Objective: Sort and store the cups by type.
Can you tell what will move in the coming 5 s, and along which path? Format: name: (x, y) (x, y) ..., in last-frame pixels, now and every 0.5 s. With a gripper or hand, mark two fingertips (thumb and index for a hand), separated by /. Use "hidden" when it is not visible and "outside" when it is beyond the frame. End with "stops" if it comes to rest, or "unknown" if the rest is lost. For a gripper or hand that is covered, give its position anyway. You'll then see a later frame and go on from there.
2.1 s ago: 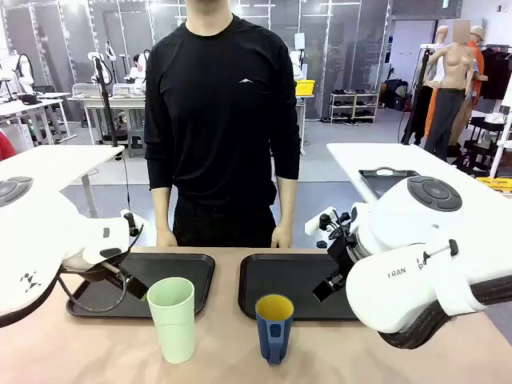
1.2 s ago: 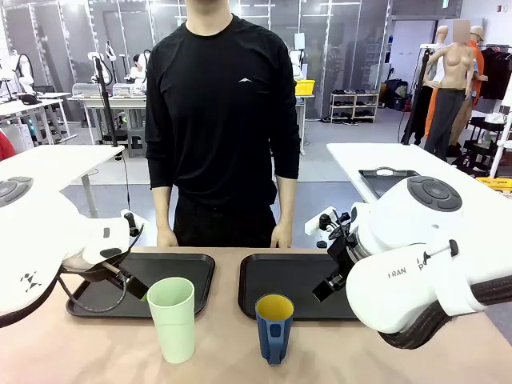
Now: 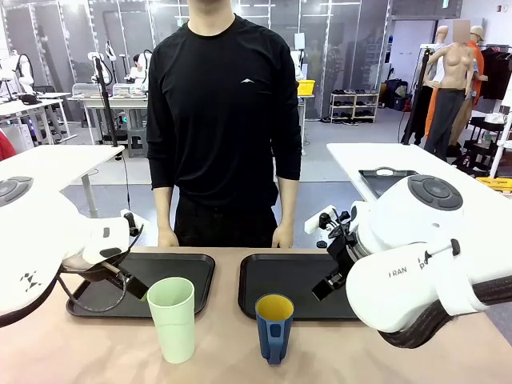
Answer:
hand on the left: (178, 248)/(170, 257) (177, 248)/(169, 257) (176, 248)/(168, 257) (175, 248)/(167, 257) (174, 248)/(166, 257) (174, 248)/(166, 257) (176, 245)/(169, 254) (171, 194)/(164, 192) (164, 129)/(151, 122) (195, 224)/(176, 260) (195, 227)/(175, 262)
hand on the right: (274, 248)/(282, 257) (273, 248)/(281, 257) (273, 248)/(281, 257) (272, 248)/(280, 257) (271, 249)/(279, 257) (271, 249)/(279, 258) (271, 249)/(279, 258) (271, 248)/(279, 257) (270, 245)/(276, 252) (268, 238)/(270, 246) (275, 239)/(278, 247)
robot's left gripper: (144, 296)/(119, 278) (148, 255)/(121, 237) (147, 233)/(118, 212) (136, 233)/(106, 211) (88, 225)/(55, 212) (77, 251)/(44, 241) (79, 260)/(46, 252) stops
robot's right gripper: (345, 274)/(318, 294) (337, 238)/(307, 260) (340, 214)/(308, 242) (353, 211)/(321, 238) (396, 210)/(362, 230) (405, 230)/(373, 243) (403, 234)/(371, 245) stops

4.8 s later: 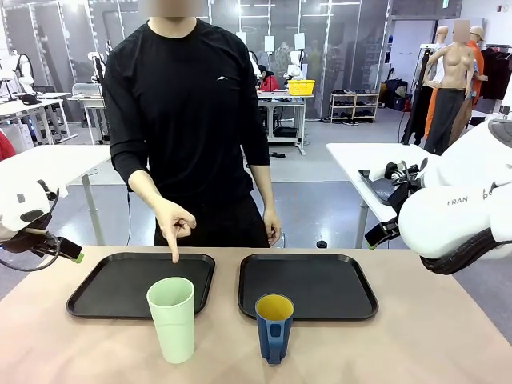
hand on the left: (194, 226)/(175, 262) (197, 229)/(175, 263) (198, 231)/(174, 265) (199, 232)/(174, 267) (199, 234)/(174, 269) (200, 236)/(175, 271) stops
hand on the right: (269, 236)/(270, 245) (284, 243)/(290, 251) (286, 246)/(292, 253) (283, 246)/(289, 253) stops
robot's left gripper: (79, 259)/(47, 252) (79, 259)/(47, 252) (78, 261)/(47, 251) (59, 274)/(35, 258) (29, 308)/(19, 284) (24, 313)/(16, 287) (30, 307)/(21, 280) (27, 315)/(35, 281) (16, 341)/(40, 305) (49, 335)/(64, 298) (67, 333)/(80, 298)

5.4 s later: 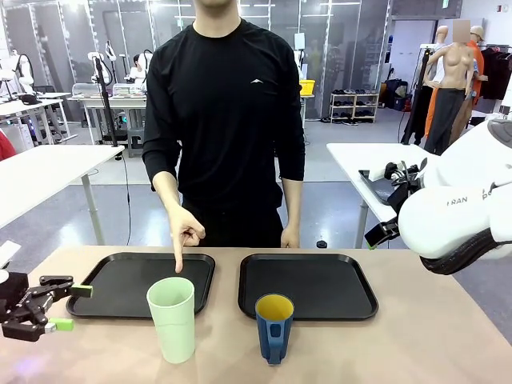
robot's left gripper: (73, 327)/(91, 294) (73, 320)/(91, 290) (78, 324)/(96, 293) (109, 332)/(128, 301) (132, 323)/(149, 294) (140, 330)/(158, 301) (148, 327)/(166, 299) (149, 328)/(167, 299) (150, 328)/(169, 299) (153, 330)/(173, 302) (158, 339)/(181, 310)

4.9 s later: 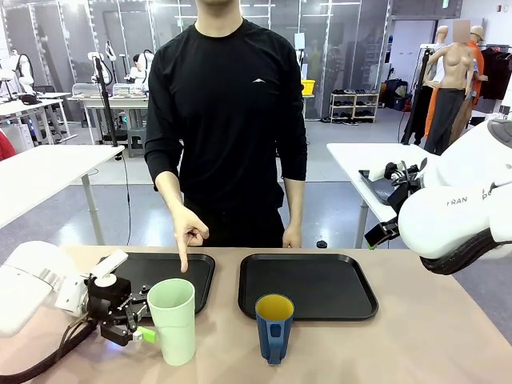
light green plastic cup: (173, 320) (175, 323) (180, 323) (178, 322) (169, 310) (133, 281) (118, 278) stops
hand on the left: (206, 237)/(184, 272) (206, 238)/(184, 273) (205, 238)/(182, 273) (204, 237)/(186, 269) (182, 235)/(178, 240) (175, 243)/(172, 252) (174, 244)/(170, 254) (174, 244)/(170, 254) (173, 244)/(169, 254) (169, 244)/(165, 253) (163, 243)/(159, 253)
hand on the right: (284, 247)/(290, 255) (283, 247)/(290, 255) (282, 247)/(289, 255) (282, 247)/(289, 255) (281, 248)/(288, 256) (277, 248)/(284, 256) (276, 247)/(283, 255) (268, 240)/(275, 248) (262, 179)/(269, 177) (269, 124)/(281, 116) (263, 173)/(279, 186)
robot's left gripper: (157, 338)/(180, 308) (167, 344)/(190, 314) (178, 351)/(202, 322) (184, 344)/(200, 325) (177, 339)/(198, 314) (136, 304)/(158, 277) (124, 301)/(146, 275) stops

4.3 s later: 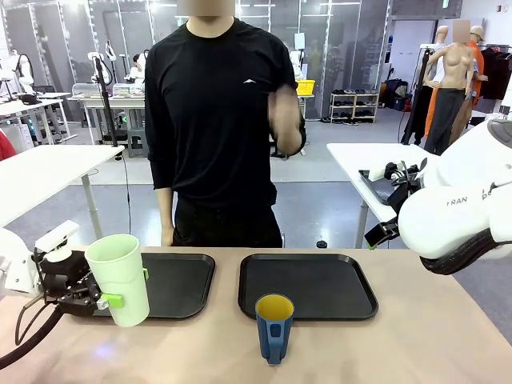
light green plastic cup: (119, 278) (120, 279) (120, 280) (154, 265) (206, 249) (247, 245) (275, 244) (279, 246) (279, 247) (286, 252) (289, 255)
hand on the left: (172, 244)/(168, 254) (165, 244)/(161, 253) (159, 243)/(155, 252) (165, 239)/(161, 249) (169, 237)/(165, 247) (171, 238)/(167, 249) (172, 240)/(167, 250) stops
hand on the right: (272, 104)/(282, 88) (265, 153)/(279, 158) (259, 203)/(277, 228) (266, 213)/(284, 241) (273, 212)/(289, 241) stops
robot's left gripper: (125, 302)/(147, 276) (125, 302)/(147, 276) (125, 302)/(147, 276) (147, 295)/(166, 270) (207, 269)/(221, 247) (261, 263)/(270, 242) (283, 262)/(289, 243) (289, 263)/(294, 244) (289, 265)/(293, 245) (295, 269)/(298, 249) (298, 272)/(300, 254)

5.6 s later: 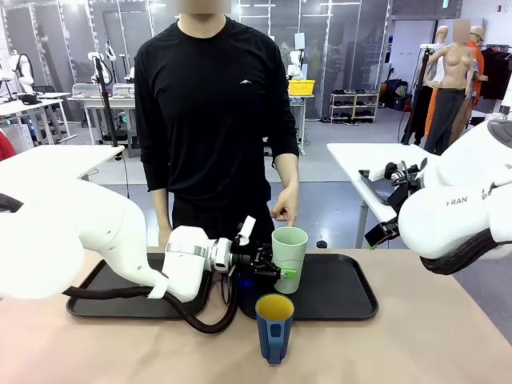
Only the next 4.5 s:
hand on the right: (273, 215)/(290, 243) (275, 217)/(291, 242) (275, 224)/(288, 243) (275, 232)/(283, 245) (277, 232)/(284, 245) (280, 233)/(287, 245) (282, 235)/(288, 247) (283, 204)/(290, 213) (284, 121)/(291, 124) (285, 38)/(292, 36)
robot's left gripper: (297, 275)/(299, 257) (294, 277)/(297, 258) (291, 275)/(293, 256) (282, 272)/(284, 254) (265, 276)/(268, 256) (240, 274)/(243, 253) (215, 280)/(217, 255) (212, 281)/(214, 256) (212, 281)/(214, 256) (194, 278)/(198, 249)

